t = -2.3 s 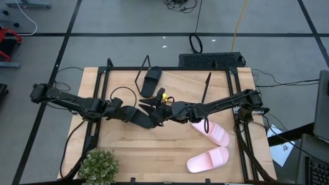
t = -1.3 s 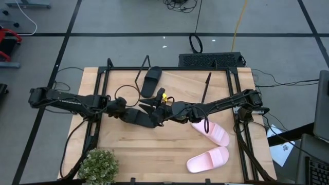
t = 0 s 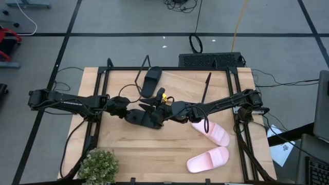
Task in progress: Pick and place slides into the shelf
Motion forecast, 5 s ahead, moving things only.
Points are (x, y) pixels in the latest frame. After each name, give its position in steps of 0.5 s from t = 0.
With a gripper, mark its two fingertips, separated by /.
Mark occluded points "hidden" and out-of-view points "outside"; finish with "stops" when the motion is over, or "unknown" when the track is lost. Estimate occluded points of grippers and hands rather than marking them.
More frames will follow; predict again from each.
black slide sandal: (142, 119) (145, 119) (146, 120) (148, 120) (148, 118) (148, 112) (148, 109) (148, 110) (147, 111) (152, 115) (158, 110)
robot's left gripper: (133, 117)/(137, 118) (135, 118)/(138, 119) (138, 118)/(138, 118) (139, 118)/(139, 118) (140, 117)/(140, 117) (138, 111)/(138, 111) (137, 108)/(137, 108) (137, 111)/(137, 111) (134, 109)/(134, 109) (142, 114)/(142, 114) (148, 108)/(148, 108)
robot's right gripper: (140, 103)/(140, 99) (140, 103)/(140, 99) (140, 98)/(140, 95) (140, 99)/(140, 95) (141, 97)/(142, 93) (146, 93)/(147, 90) (150, 98)/(150, 96) (156, 102)/(156, 100) (166, 118)/(165, 114) (164, 115)/(163, 111) (163, 114)/(162, 110)

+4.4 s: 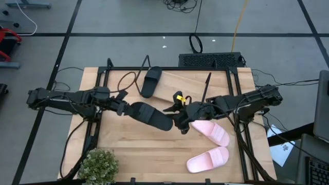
black slide sandal: (151, 116) (157, 111) (160, 108) (160, 107) (160, 107) (160, 107) (160, 105) (164, 96) (162, 84) (162, 72) (157, 77)
robot's left gripper: (140, 113)/(140, 113) (147, 109)/(147, 109) (151, 108)/(151, 108) (151, 107)/(151, 107) (151, 106)/(151, 106) (151, 107)/(151, 107) (151, 105)/(151, 105) (145, 94)/(144, 94) (145, 91)/(145, 91) (146, 84)/(146, 84) (141, 73)/(142, 74)
robot's right gripper: (165, 115)/(164, 111) (163, 114)/(162, 110) (163, 111)/(162, 108) (164, 109)/(163, 106) (161, 109)/(160, 106) (159, 105)/(159, 105) (161, 100)/(161, 100) (168, 92)/(168, 92) (166, 78)/(166, 78) (168, 65)/(168, 65) (162, 70)/(162, 70)

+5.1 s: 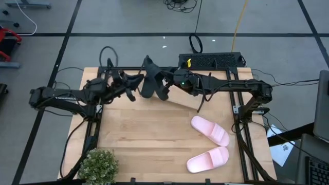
robot's left gripper: (144, 75)/(145, 77) (156, 78)/(157, 80) (158, 80)/(159, 82) (154, 74)/(155, 75) (152, 69)/(153, 70) (152, 68)/(153, 69) (156, 76)/(157, 78) (156, 79)/(158, 81) (154, 73)/(157, 77) (153, 71)/(156, 75) (153, 67)/(157, 72)

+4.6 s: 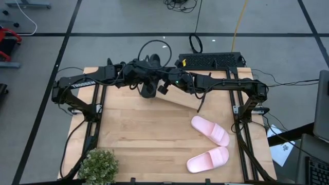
robot's right gripper: (160, 72)/(160, 72) (161, 72)/(161, 72) (160, 72)/(160, 72) (159, 68)/(159, 68) (158, 65)/(158, 65) stops

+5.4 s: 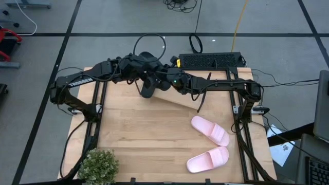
black slide sandal: (155, 71) (155, 71) (155, 72) (154, 73) (154, 74) (153, 78) (153, 79) stops
robot's left gripper: (150, 68)/(154, 72) (150, 68)/(153, 72) (152, 66)/(156, 69) (147, 67)/(151, 70) (140, 67)/(144, 69) (137, 66)/(140, 69) (136, 68)/(139, 71) (137, 71)/(140, 74) stops
robot's right gripper: (157, 64)/(157, 64) (154, 68)/(154, 68) (153, 69)/(153, 69) (155, 65)/(155, 65) (155, 67)/(155, 67) (154, 71)/(154, 71) (153, 73)/(153, 73) stops

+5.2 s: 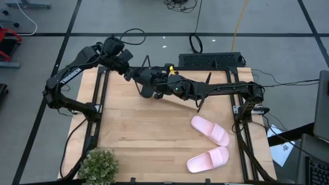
black slide sandal: (153, 81) (152, 81) (161, 73) (169, 65) (176, 57) (167, 61) (166, 61) (165, 61) (160, 45) (160, 32) (165, 33)
robot's left gripper: (137, 74)/(139, 76) (135, 68)/(137, 71) (133, 70)/(135, 72) (130, 60)/(131, 62) (130, 60)/(131, 62) (131, 62)/(132, 65) stops
robot's right gripper: (151, 74)/(151, 74) (151, 73)/(151, 73) (154, 68)/(154, 68) (171, 59)/(171, 59) (180, 50)/(180, 50) (171, 60)/(171, 60) (170, 61)/(170, 61) (170, 62)/(170, 62) (165, 48)/(165, 48) (171, 20)/(171, 20) (167, 28)/(167, 28)

